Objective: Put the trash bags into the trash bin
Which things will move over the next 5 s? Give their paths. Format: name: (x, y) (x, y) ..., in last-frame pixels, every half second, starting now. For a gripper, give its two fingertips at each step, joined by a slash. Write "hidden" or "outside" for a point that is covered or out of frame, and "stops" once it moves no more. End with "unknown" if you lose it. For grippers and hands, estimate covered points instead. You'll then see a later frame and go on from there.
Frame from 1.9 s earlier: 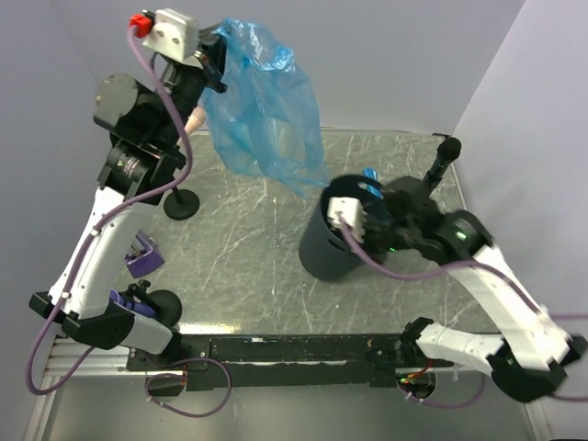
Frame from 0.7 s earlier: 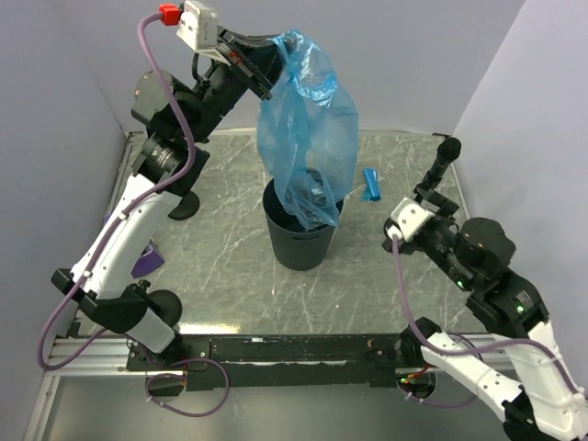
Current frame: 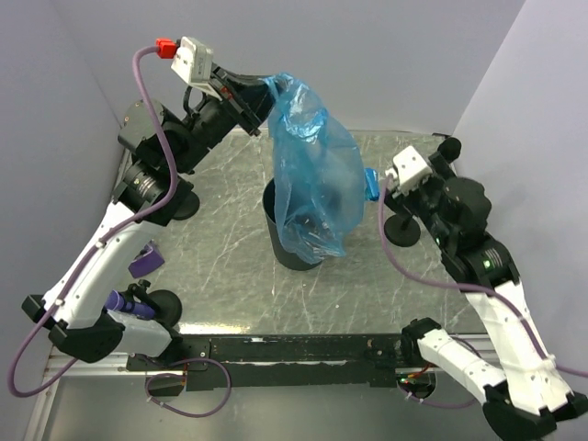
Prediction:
unfolded blue plastic trash bag: (315, 169) (305, 166) (309, 172) (314, 179) (314, 181) (308, 183) (307, 181) (304, 187) (303, 196) (302, 201) (301, 200)
robot's left gripper: (286, 77)/(286, 77) (266, 81)/(266, 81) (271, 105)/(271, 105) (291, 124)/(291, 124) (283, 133)/(283, 133) (252, 136)/(252, 136) (263, 155)/(263, 155) (255, 173)/(255, 173) (254, 203)/(256, 205) (235, 189)/(247, 214) (255, 185)/(260, 199)
robot's right gripper: (395, 185)/(424, 163) (361, 174)/(383, 156) (355, 155)/(381, 140) (367, 171)/(394, 149) (338, 194)/(357, 171) (339, 174)/(342, 169) (346, 160)/(346, 160) (342, 182)/(342, 182) (344, 212)/(349, 209) (358, 206)/(368, 194) (343, 193)/(349, 183)

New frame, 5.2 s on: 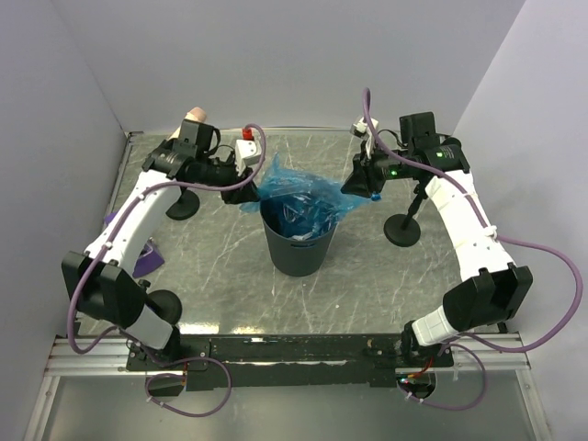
unfolded blue plastic trash bag: (302, 200) (302, 200) (300, 205) (296, 215) (296, 216) (296, 216) (299, 212) (304, 205) (303, 194) stops
robot's left gripper: (258, 193)/(260, 199) (254, 201)/(254, 201) (250, 227)/(250, 227) (249, 231)/(249, 232) (237, 218)/(244, 234) (240, 210)/(250, 227) (246, 212)/(247, 213) (253, 186)/(253, 186) (264, 177)/(264, 177) (258, 170)/(260, 171) (261, 171)/(261, 171)
robot's right gripper: (341, 190)/(345, 184) (342, 197)/(342, 197) (339, 238)/(339, 238) (342, 247)/(342, 247) (352, 236)/(354, 230) (339, 240)/(347, 223) (344, 221)/(344, 221) (353, 190)/(353, 190) (348, 181)/(348, 181) stops

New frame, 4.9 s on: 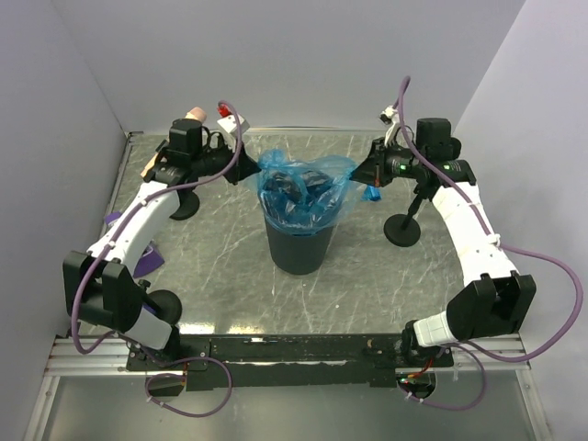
unfolded blue plastic trash bag: (304, 192) (302, 199) (302, 205) (300, 205) (305, 207) (306, 204) (305, 202) (303, 200) (302, 202) (301, 207) (300, 208)
robot's left gripper: (260, 168)/(260, 168) (267, 189)/(267, 189) (263, 194)/(264, 194) (252, 168)/(256, 176) (264, 176)/(267, 183) (268, 177)/(268, 177) (267, 163)/(267, 163) (264, 158)/(264, 158) (266, 165)/(266, 165) (265, 191)/(265, 191) (254, 211)/(256, 213)
robot's right gripper: (349, 176)/(349, 176) (336, 193)/(336, 193) (342, 196)/(345, 196) (335, 187)/(342, 178) (325, 190)/(329, 182) (319, 172)/(324, 163) (312, 181)/(319, 167) (313, 175)/(316, 170) (319, 157)/(319, 157) (329, 185)/(329, 185) (349, 182)/(355, 179)

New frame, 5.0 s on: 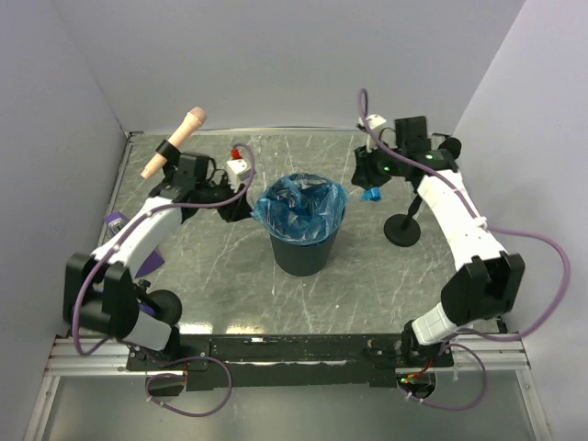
robot's left gripper: (251, 210)/(254, 214) (238, 194)/(250, 218) (252, 193)/(259, 212) (260, 203)/(260, 205) (256, 206)/(256, 206) (259, 209)/(259, 209) (260, 218)/(260, 218) (258, 219)/(258, 219) (258, 222)/(258, 222) (261, 236)/(261, 236) (258, 247)/(258, 247)
robot's right gripper: (352, 181)/(359, 177) (337, 204)/(347, 183) (329, 224)/(331, 203) (324, 217)/(324, 217) (336, 236)/(338, 224) (319, 225)/(328, 204) (312, 221)/(328, 201) (330, 217)/(342, 203) (343, 214)/(343, 214) (351, 237)/(351, 237) (348, 244)/(348, 244)

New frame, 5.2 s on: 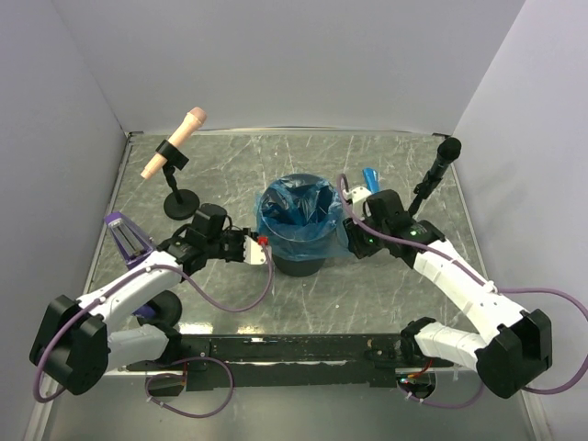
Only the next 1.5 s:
robot's left gripper: (257, 240)/(257, 247) (235, 235)/(241, 263) (229, 242)/(239, 269) (227, 237)/(240, 266)
robot's right gripper: (350, 248)/(358, 243) (333, 203)/(347, 187) (297, 237)/(299, 231) (298, 206)/(312, 179)

